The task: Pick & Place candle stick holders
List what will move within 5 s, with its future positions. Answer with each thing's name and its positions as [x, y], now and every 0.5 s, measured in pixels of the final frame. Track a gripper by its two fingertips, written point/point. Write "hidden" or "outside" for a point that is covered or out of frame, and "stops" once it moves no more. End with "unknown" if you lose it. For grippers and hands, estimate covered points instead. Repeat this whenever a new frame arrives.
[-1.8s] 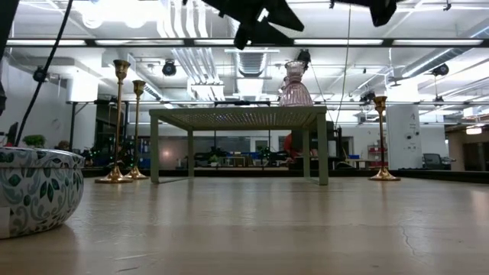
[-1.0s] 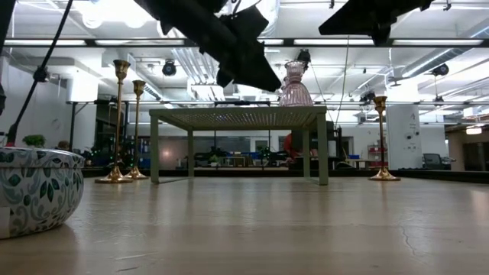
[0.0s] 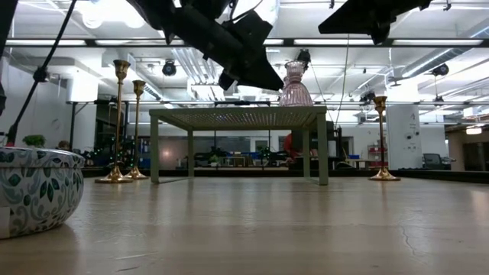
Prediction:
robot's left gripper: [277, 88]/[279, 86] [278, 93]/[281, 92] [281, 99]/[284, 97] [285, 96]/[288, 95] [286, 71]/[288, 70] [257, 90]/[257, 90] [195, 56]/[192, 51] [136, 12]/[128, 1] [142, 39]/[139, 33] [141, 24]/[144, 20] [116, 63]/[122, 61]
robot's right gripper: [319, 30]/[319, 31] [318, 28]/[318, 28] [318, 28]/[318, 28] [318, 29]/[319, 29] [319, 29]/[319, 29] [319, 29]/[319, 29] [319, 30]/[319, 30] [319, 29]/[319, 30] [318, 23]/[318, 23] [325, 17]/[325, 17] [325, 17]/[325, 17]

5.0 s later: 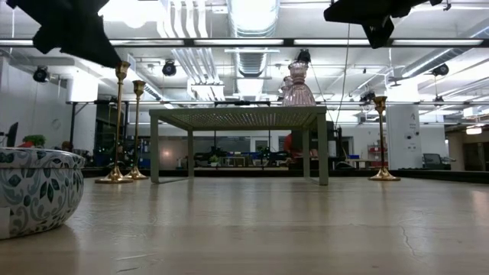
tall brass candlestick holder: [118, 122] [118, 122] [118, 122] [118, 122] [118, 121] [112, 112] [133, 70] [170, 31] [223, 43] [247, 64] [258, 70]
robot's left gripper: [116, 63]/[122, 61] [102, 78]/[118, 81] [108, 86]/[125, 88] [116, 87]/[129, 89] [126, 86]/[127, 87] [132, 77]/[132, 77] [146, 37]/[147, 37] outside [224, 8]/[225, 8] [243, 40]/[244, 39] [259, 48]/[259, 47]

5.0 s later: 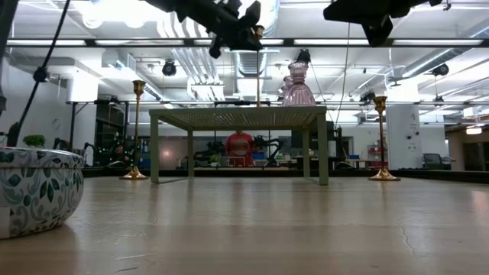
robot's left gripper: [259, 48]/[259, 47] [261, 51]/[262, 51] [260, 54]/[261, 54] [258, 61]/[262, 59] [244, 67]/[251, 63] [207, 69]/[214, 65] [154, 79]/[162, 76] [120, 90]/[130, 92] [125, 102]/[135, 104] [132, 103]/[142, 106] [142, 104]/[144, 104]

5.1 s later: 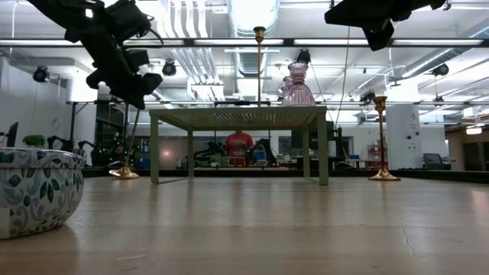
medium brass candlestick holder: [134, 128] [145, 105] [152, 66] [191, 50] [229, 34] [239, 43] [249, 53] [257, 61] stops
robot's left gripper: [142, 103]/[143, 104] [149, 81]/[150, 81] [151, 42]/[152, 41] [176, 7]/[177, 7] [222, 5]/[223, 4] [254, 20]/[255, 20] [253, 39]/[254, 38] [255, 43]/[256, 43] [256, 44]/[257, 43] [257, 43]/[258, 43] [255, 47]/[260, 43]

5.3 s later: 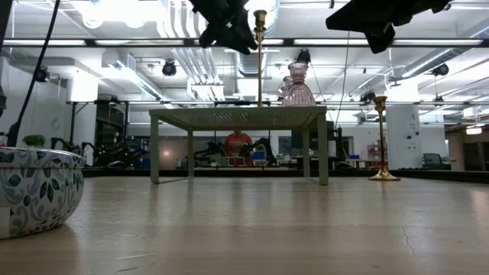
robot's left gripper: [247, 53]/[253, 49] [233, 51]/[238, 47] [216, 16]/[218, 7] [189, 9]/outside outside outside outside outside stops
robot's right gripper: [327, 25]/[327, 25] [328, 29]/[328, 29] [339, 32]/[339, 32] [369, 58]/[369, 59] [385, 93]/[386, 93] [383, 115]/[397, 114] [385, 122]/[404, 118] [384, 120]/[396, 117] [390, 119]/[390, 119] [392, 133]/[392, 133] [384, 130]/[392, 130]

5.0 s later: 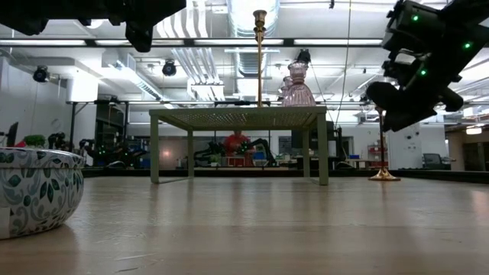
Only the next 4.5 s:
short brass candlestick holder: [382, 138] [382, 138] [382, 138] [377, 138] [368, 123] [355, 87] [311, 47] [254, 35] [257, 48] [259, 58]
robot's right gripper: [384, 130]/[392, 130] [368, 121]/[387, 122] [365, 119]/[380, 119] [372, 121]/[374, 121] [355, 103]/[356, 103] [345, 65]/[346, 66] [299, 18]/[300, 19] [248, 2]/[249, 3] [250, 30]/[251, 31] [254, 41]/[256, 41]

